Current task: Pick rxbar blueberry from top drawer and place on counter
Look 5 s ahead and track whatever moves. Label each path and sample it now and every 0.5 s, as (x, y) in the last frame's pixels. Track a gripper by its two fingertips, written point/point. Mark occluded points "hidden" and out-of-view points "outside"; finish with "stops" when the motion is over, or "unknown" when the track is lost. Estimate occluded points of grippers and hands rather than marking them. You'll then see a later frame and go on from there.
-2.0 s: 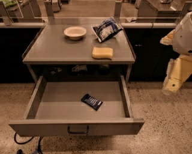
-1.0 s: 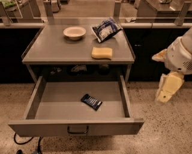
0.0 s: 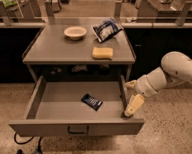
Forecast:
robot gripper with yellow fingers: (126, 115)/(125, 85) (117, 112)/(119, 82) (107, 112)/(112, 81) (104, 110)/(108, 79) (100, 108)/(103, 78) (91, 106)/(95, 75) (89, 108)/(92, 75) (81, 111)/(85, 78) (81, 111)/(85, 79) (80, 110)/(84, 80) (81, 108)/(86, 79)

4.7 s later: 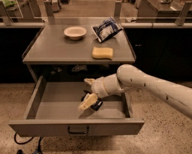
dark blue rxbar: (92, 102) (92, 102) (92, 102) (92, 102) (92, 102) (92, 102) (92, 102) (91, 103) (91, 104) (90, 105) (86, 98)
robot gripper with yellow fingers: (80, 110)/(84, 80) (82, 107)/(87, 79) (84, 105)/(90, 77) (85, 105)/(92, 78) (85, 112)/(93, 85) (84, 117)/(93, 89) (84, 115)/(91, 91) (84, 112)/(89, 94) (84, 109)/(88, 97) (83, 107)/(86, 98) (79, 101)/(81, 92)

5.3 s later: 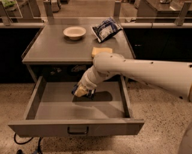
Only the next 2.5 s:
dark blue rxbar: (83, 92) (80, 73) (75, 55) (62, 47) (54, 49) (52, 52)
robot gripper with yellow fingers: (76, 95)/(78, 86) (72, 77)/(74, 68) (67, 59)/(69, 49) (53, 51)/(56, 42) (46, 53)/(49, 44) (45, 55)/(47, 48)

